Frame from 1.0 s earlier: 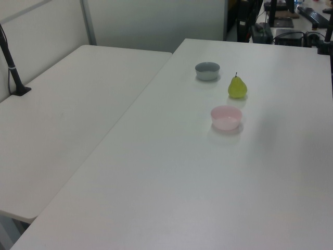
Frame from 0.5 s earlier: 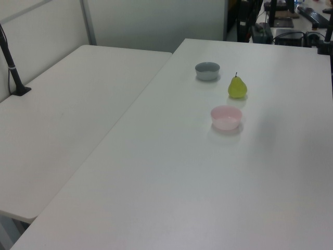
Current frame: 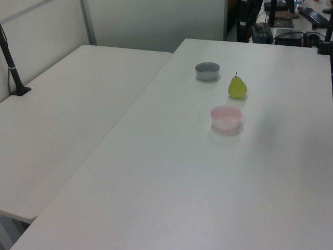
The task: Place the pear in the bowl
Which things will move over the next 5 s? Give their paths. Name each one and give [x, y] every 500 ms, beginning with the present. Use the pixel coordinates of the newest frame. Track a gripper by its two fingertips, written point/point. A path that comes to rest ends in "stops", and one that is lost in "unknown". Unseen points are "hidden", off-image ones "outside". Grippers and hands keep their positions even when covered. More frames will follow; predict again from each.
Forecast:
green pear: [237, 88] [237, 88] [237, 88] [237, 88] [237, 88] [237, 88] [237, 88] [237, 85] [240, 68] [250, 42] [255, 30]
gripper: [251, 26]/[243, 33] [251, 24]/[247, 31] [255, 24]/[253, 33] [250, 45]/[248, 55] [245, 65]/[242, 74] [240, 79]/[238, 89] [240, 86]/[238, 93] [239, 84]/[238, 91] [242, 67]/[241, 74] [253, 38]/[252, 43] [258, 28]/[257, 33]

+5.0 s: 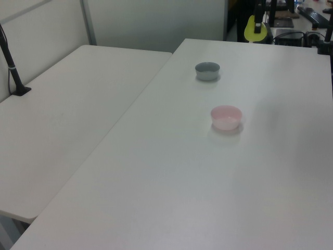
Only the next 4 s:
green pear: [255, 30] [247, 49] [237, 84] [229, 101] [228, 109] [229, 113] stops
gripper: [258, 28]/[257, 33] [249, 49]/[249, 54] [240, 81]/[239, 88] [231, 99]/[230, 107] [229, 107]/[229, 115] [229, 102]/[227, 113] [234, 72]/[231, 82] [250, 38]/[244, 46] [253, 28]/[247, 36]

